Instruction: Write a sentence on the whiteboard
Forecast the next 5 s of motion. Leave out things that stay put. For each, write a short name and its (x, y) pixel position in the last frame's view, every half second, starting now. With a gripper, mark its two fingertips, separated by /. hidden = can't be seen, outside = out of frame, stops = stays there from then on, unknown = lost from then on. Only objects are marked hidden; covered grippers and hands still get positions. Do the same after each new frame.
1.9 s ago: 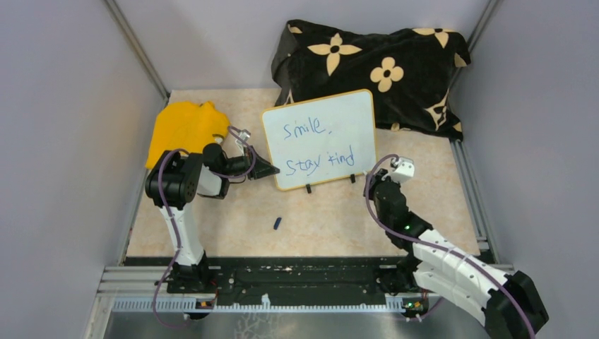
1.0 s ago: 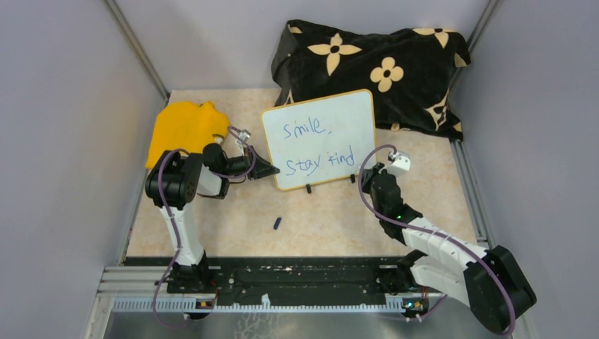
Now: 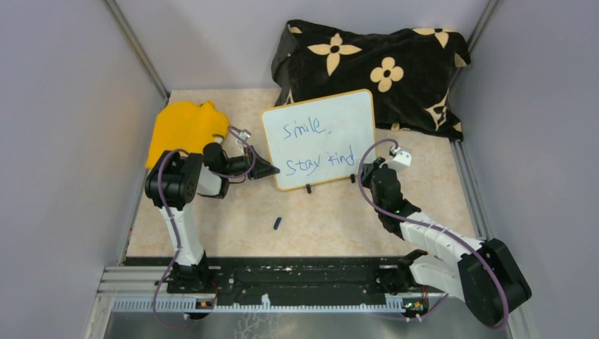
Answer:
white marker pen: (365, 166) (365, 166) (365, 166) (365, 166) (368, 166) (369, 166) (370, 172) stops
robot's left gripper: (279, 170)/(279, 170) (279, 170)/(279, 170) (279, 170)/(279, 170) (279, 170)/(279, 170) (279, 170)/(279, 170) (279, 170)/(279, 170) (279, 170)/(279, 170) (279, 169)/(279, 169) (278, 169)/(279, 171) (276, 169)/(280, 174) (261, 162)/(273, 165)
robot's right gripper: (366, 164)/(368, 165) (366, 164)/(368, 165) (366, 164)/(368, 165) (366, 164)/(368, 165) (367, 164)/(369, 165) (367, 163)/(369, 163) (369, 167)/(371, 168) (371, 175)/(373, 175) stops

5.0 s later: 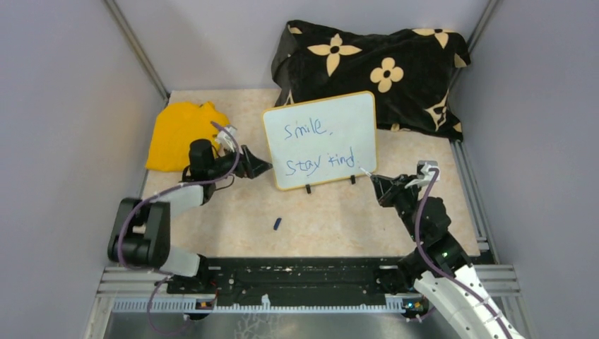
white marker pen: (373, 176) (363, 179) (353, 180) (355, 174) stops
robot's left gripper: (258, 161)/(271, 164) (211, 162)/(232, 155) (224, 172)/(246, 167) (252, 181)/(273, 183) (269, 201)/(288, 208) (276, 219)/(287, 224) (277, 221)/(285, 224) (277, 219)/(278, 220) (272, 219)/(275, 219) stops
robot's right gripper: (374, 174)/(376, 174) (365, 176)/(366, 176) (351, 176)/(353, 176) (353, 172)/(355, 172) stops

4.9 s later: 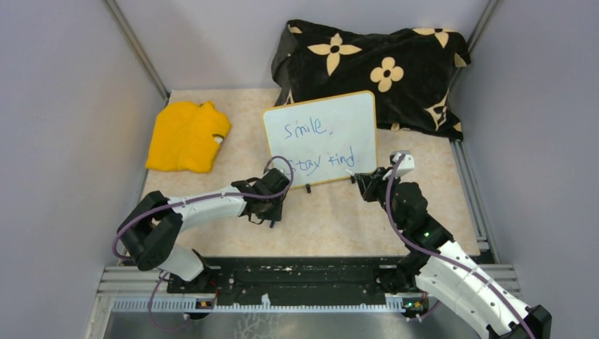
white marker pen: (358, 176) (358, 176) (358, 176) (358, 176) (358, 176) (358, 176) (358, 176) (356, 173) (343, 155) (316, 160) (299, 174)
blue marker cap: (273, 222) (269, 222) (269, 222) (269, 223) (273, 224) (275, 220) (275, 208) (277, 171) (274, 141) (264, 132) (258, 137)
robot's left gripper: (272, 217)/(279, 218) (266, 220)/(274, 222) (268, 221)/(272, 221) (267, 220)/(278, 223) (272, 224)/(277, 225) (276, 225)/(277, 225) (274, 208)/(275, 208) (279, 172)/(281, 172) (274, 135)/(274, 135) (265, 131)/(264, 131) (257, 134)/(257, 134)
robot's right gripper: (357, 173)/(359, 173) (357, 173)/(359, 173) (357, 173)/(359, 173) (357, 173)/(359, 173) (358, 173)/(360, 173) (358, 173)/(360, 173) (358, 173)/(360, 173) (358, 173)/(360, 173) (349, 147)/(351, 147) (317, 158)/(320, 156) (298, 176)/(301, 174)

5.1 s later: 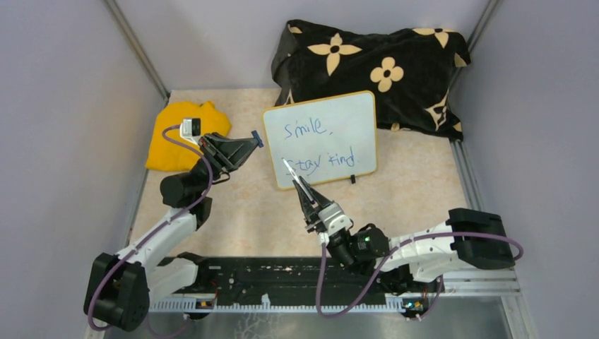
white marker pen: (297, 178) (308, 166) (320, 149) (355, 133) (313, 156) (312, 152) (301, 137) (290, 136) stops
blue marker cap: (257, 139) (256, 100) (255, 83) (255, 76) (256, 74) (261, 77) (258, 76) (248, 75) (252, 74) (257, 77) (260, 89)
robot's left gripper: (258, 138)/(258, 138) (258, 104)/(258, 104) (258, 84)/(257, 83) (254, 74)/(254, 74) (255, 73)/(255, 73) (260, 76)/(259, 76) (261, 75)/(260, 75) (248, 74)/(247, 74) (252, 74)/(252, 74) (257, 76)/(256, 76) (265, 93)/(264, 93)
robot's right gripper: (296, 178)/(298, 176) (309, 170)/(312, 168) (310, 157)/(313, 155) (352, 133)/(355, 131) (315, 159)/(318, 157) (317, 153)/(320, 151) (302, 136)/(305, 135) (290, 136)/(293, 134) stops

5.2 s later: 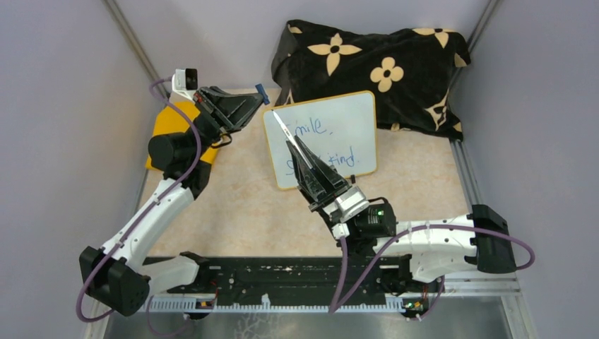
white marker pen: (291, 138) (288, 141) (286, 142) (286, 142) (286, 142) (287, 141) (287, 140) (289, 139) (294, 139) (299, 139) (303, 139)
blue marker cap: (262, 95) (261, 96) (261, 97) (260, 99) (260, 101) (263, 103) (264, 104) (266, 104) (274, 106) (283, 108) (290, 110)
robot's left gripper: (263, 93)/(262, 93) (259, 94)/(258, 94) (263, 97)/(262, 97) (261, 98)/(260, 98) (262, 101)/(261, 101) (263, 102)/(262, 102) (265, 104)/(264, 104) (268, 104)/(267, 104) (276, 109)/(276, 109) (290, 111)/(290, 112) (293, 112)/(292, 112)

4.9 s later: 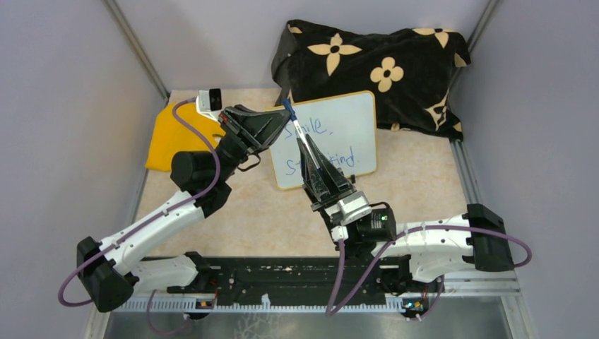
white marker pen: (303, 139) (303, 139) (304, 139) (304, 141) (298, 147) (295, 150) stops
blue marker cap: (290, 110) (292, 110) (293, 111) (292, 113) (284, 119) (279, 124) stops
robot's left gripper: (293, 112)/(292, 112) (297, 112)/(296, 113) (303, 113)/(302, 113) (296, 118)/(296, 118) (304, 131)/(295, 137) (285, 117)/(284, 133) (283, 118)/(285, 129) (274, 113)/(273, 122) (280, 115)/(275, 123) (282, 123)/(278, 129) (284, 128)/(283, 130)
robot's right gripper: (301, 137)/(305, 135) (303, 136)/(306, 135) (306, 135)/(310, 134) (303, 139)/(306, 137) (296, 145)/(300, 143) (292, 150)/(296, 148) stops

